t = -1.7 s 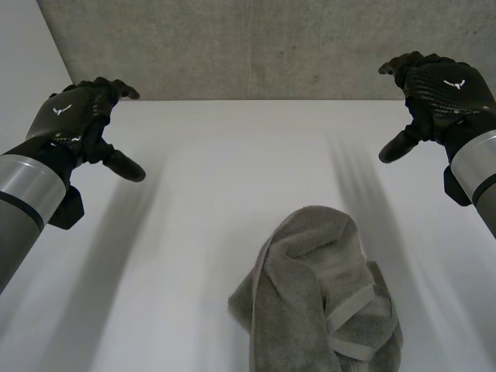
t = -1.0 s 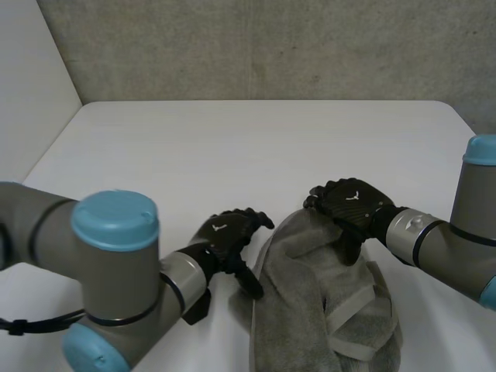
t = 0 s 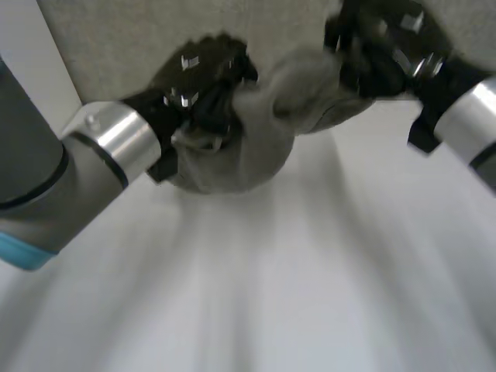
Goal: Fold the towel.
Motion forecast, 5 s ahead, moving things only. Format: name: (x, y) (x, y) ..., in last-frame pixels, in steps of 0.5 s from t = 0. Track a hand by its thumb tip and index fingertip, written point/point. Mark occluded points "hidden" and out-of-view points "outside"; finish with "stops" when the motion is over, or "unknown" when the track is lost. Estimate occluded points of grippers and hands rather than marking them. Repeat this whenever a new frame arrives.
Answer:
gray towel: (260, 124) (267, 204) (272, 235) (273, 235) (268, 222) (260, 202) (244, 120) (263, 174) (283, 228) stops
left robot hand: (231, 128)/(254, 79) (212, 226)/(241, 165) (196, 281)/(222, 228) (190, 281)/(208, 246) (177, 229)/(190, 203) (157, 153)/(165, 133) (130, 105)/(144, 77) (148, 169)/(160, 148) (165, 233)/(175, 219) (165, 233)/(174, 219) (163, 236)/(172, 223)
right robot hand: (346, 80)/(330, 48) (362, 190)/(346, 167) (377, 235)/(362, 216) (381, 237)/(367, 219) (372, 220)/(356, 203) (358, 190)/(341, 174) (374, 146)/(358, 122) (378, 208)/(351, 178) (382, 271)/(343, 233) (378, 269)/(349, 245) (386, 266)/(363, 248)

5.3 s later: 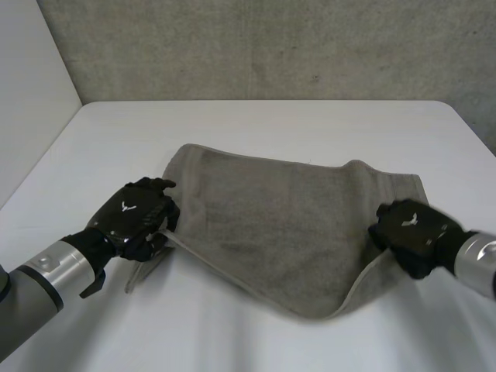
gray towel: (283, 227) (298, 198) (302, 211) (308, 199) (289, 189) (278, 206) (282, 218) (281, 221) (281, 221) (285, 220) (287, 225)
left robot hand: (164, 240)/(172, 228) (165, 232)/(174, 215) (175, 267)/(188, 246) (141, 226)/(150, 207) (102, 169)/(109, 151) (119, 167)/(128, 149) (144, 178)/(159, 148) (133, 186)/(152, 127) (143, 220)/(156, 157) (142, 222)/(153, 158) (140, 219)/(151, 155)
right robot hand: (393, 253)/(374, 239) (470, 174)/(460, 157) (456, 205)/(446, 186) (469, 189)/(458, 170) (475, 164)/(464, 144) (451, 171)/(438, 151) (423, 188)/(406, 154) (419, 192)/(399, 128) (421, 258)/(403, 220) (436, 248)/(425, 229) (334, 244)/(319, 224)

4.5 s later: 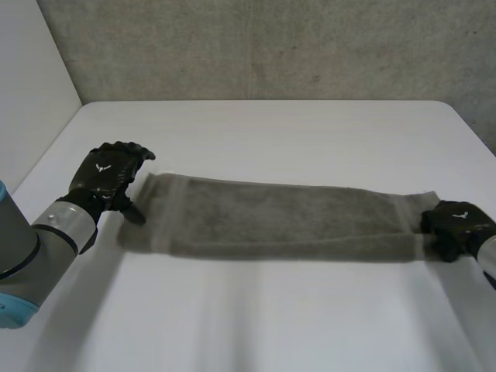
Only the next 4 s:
gray towel: (285, 220) (287, 225) (288, 231) stops
left robot hand: (142, 222)/(153, 158) (140, 219)/(151, 155) (138, 217)/(148, 152) (152, 209)/(167, 142) (267, 250)/(299, 184) (229, 231)/(241, 172) (208, 250)/(220, 189) (199, 250)/(212, 186) (184, 243)/(194, 177)
right robot hand: (436, 248)/(425, 229) (334, 244)/(319, 224) (233, 241)/(214, 219) (298, 231)/(257, 175) (364, 282)/(335, 215) (362, 290)/(333, 224) (368, 275)/(348, 236) (375, 263)/(362, 240) (377, 261)/(367, 242)

